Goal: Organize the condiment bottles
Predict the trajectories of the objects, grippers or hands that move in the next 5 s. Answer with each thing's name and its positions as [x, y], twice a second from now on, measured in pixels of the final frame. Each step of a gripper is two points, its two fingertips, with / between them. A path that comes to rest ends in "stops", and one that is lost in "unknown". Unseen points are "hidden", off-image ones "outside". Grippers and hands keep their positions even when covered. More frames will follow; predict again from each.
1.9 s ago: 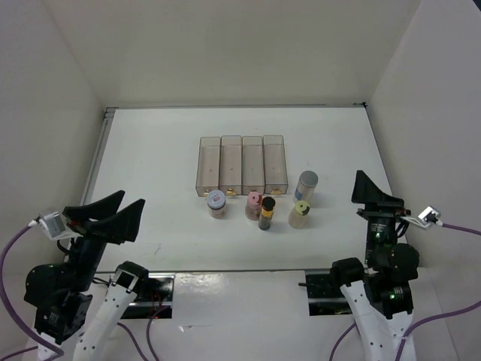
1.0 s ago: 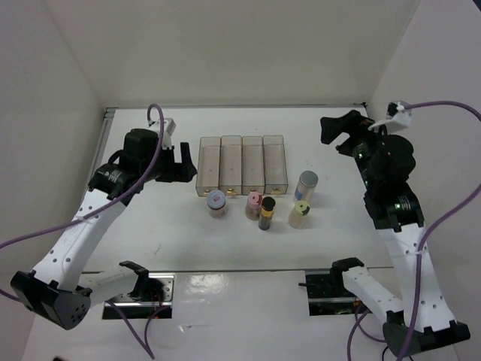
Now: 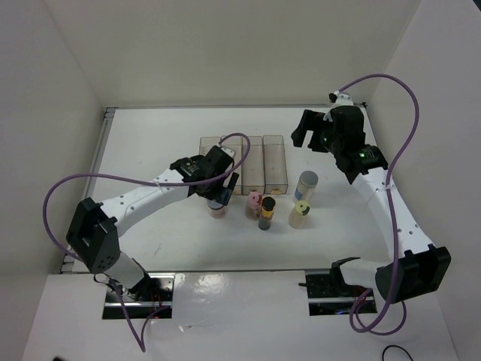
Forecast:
short jar with white lid: [217, 204] [217, 204] [217, 204] [217, 204] [217, 203] [220, 191] [208, 173] [206, 164] [209, 167] [208, 171] [208, 175]
robot's left gripper: [200, 189]/[224, 199] [205, 190]/[229, 199] [205, 195]/[228, 203] [208, 199]/[226, 206] [208, 200]/[226, 206] [209, 187]/[227, 194] [194, 161]/[213, 165] [196, 158]/[214, 163] [199, 161]/[217, 165] [198, 166]/[215, 170] [198, 170]/[216, 174]
robot's right gripper: [293, 135]/[318, 138] [292, 138]/[317, 141] [292, 138]/[316, 142] [292, 138]/[316, 142] [291, 141]/[316, 144] [291, 142]/[315, 146] [290, 143]/[314, 146] [289, 144]/[313, 147] stops

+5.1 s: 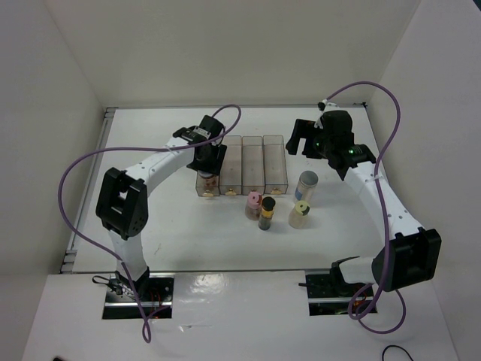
robot's left gripper: [199, 170]/[216, 174] [199, 172]/[216, 176] [197, 172]/[217, 177] [196, 157]/[219, 163] [212, 164]/[234, 173] [227, 179]/[248, 189] [222, 174]/[246, 182] [205, 165]/[231, 169] [194, 159]/[221, 161] stops
robot's right gripper: [287, 146]/[311, 149] [287, 146]/[310, 149] [286, 147]/[310, 149] [284, 141]/[308, 143] [265, 146]/[288, 143] [274, 151]/[299, 148] [273, 176]/[295, 169] [255, 195]/[277, 185] [257, 204]/[275, 196] [260, 206]/[273, 200] [261, 206]/[272, 201]

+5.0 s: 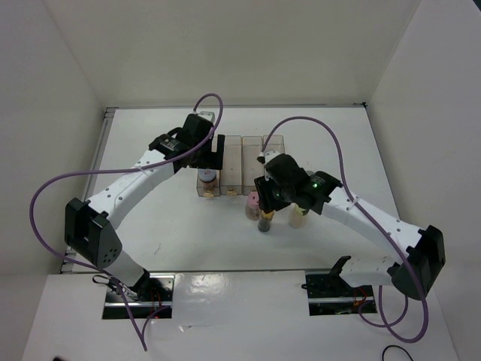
black-capped bottle with gold band: [266, 215] [250, 197] [238, 170] [233, 161] [231, 166] [231, 172] stops
robot's left gripper: [193, 162]/[219, 164] [181, 156]/[207, 156] [160, 155]/[184, 149] [155, 158]/[179, 152] [153, 158]/[177, 152] [153, 159]/[177, 153] [153, 159]/[177, 153] [154, 158]/[177, 153] [154, 157]/[178, 152] [156, 161]/[179, 155] [158, 163]/[181, 158]
robot's right gripper: [260, 206]/[271, 201] [246, 183]/[257, 177] [232, 161]/[244, 156] [224, 151]/[236, 146] [221, 155]/[232, 150] [222, 164]/[233, 159] [222, 166]/[233, 161] [222, 170]/[236, 164] [219, 173]/[242, 164] [236, 162]/[262, 155] [244, 197]/[269, 190]

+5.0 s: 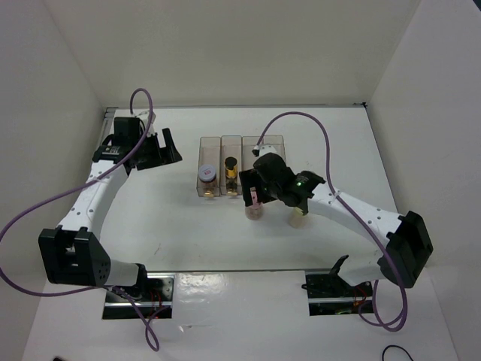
pink-capped bottle: [254, 205] [254, 205] [254, 205] [257, 206] [269, 164] [260, 152] [255, 154] [254, 158] stops
robot's right gripper: [245, 197]/[269, 190] [244, 201]/[266, 194] [248, 202]/[262, 198] [251, 201]/[264, 197] [262, 161]/[276, 159] [257, 146]/[270, 144] [250, 150]/[263, 148] [248, 155]/[261, 152] [248, 155]/[262, 152] [249, 146]/[273, 143] [274, 149]/[301, 149]

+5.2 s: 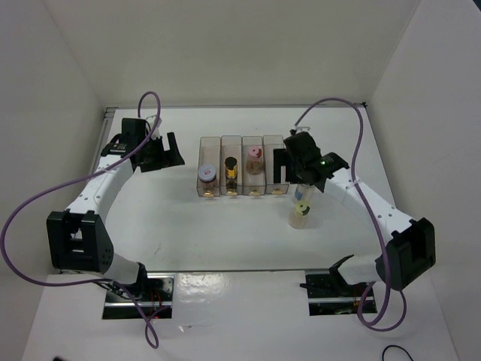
yellow-capped bottle: [299, 214] [299, 214] [299, 214] [299, 214] [299, 214] [292, 217] [275, 187] [263, 166] [258, 163] [256, 166] [256, 171]
robot's right gripper: [278, 177]/[304, 176] [280, 188]/[306, 191] [284, 200]/[309, 209] [289, 205]/[312, 213] [293, 206]/[309, 212] [288, 209]/[302, 213] [274, 182]/[288, 186] [256, 158]/[271, 159] [253, 159]/[267, 160] [250, 161]/[264, 161] [251, 167]/[264, 167]

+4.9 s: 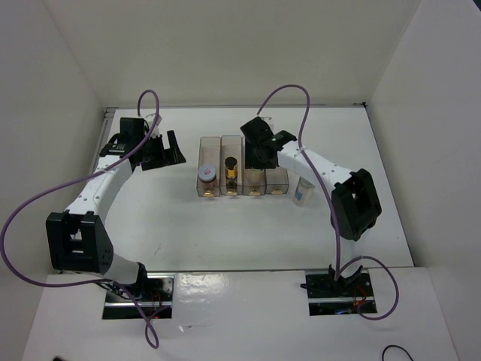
silver-lidded bottle with blue label: [305, 188] [305, 188] [305, 188] [305, 188] [305, 188] [305, 188] [305, 188] [305, 188] [305, 188] [306, 189] [306, 167]
robot's right gripper: [251, 166]/[264, 166] [251, 170]/[264, 170] [245, 165]/[269, 165] [281, 135]/[308, 141] [305, 168]/[331, 176] [298, 175]/[323, 183] [295, 176]/[320, 183] [297, 178]/[317, 184] [298, 180]/[316, 184] [299, 180]/[316, 185] [300, 161]/[317, 165]

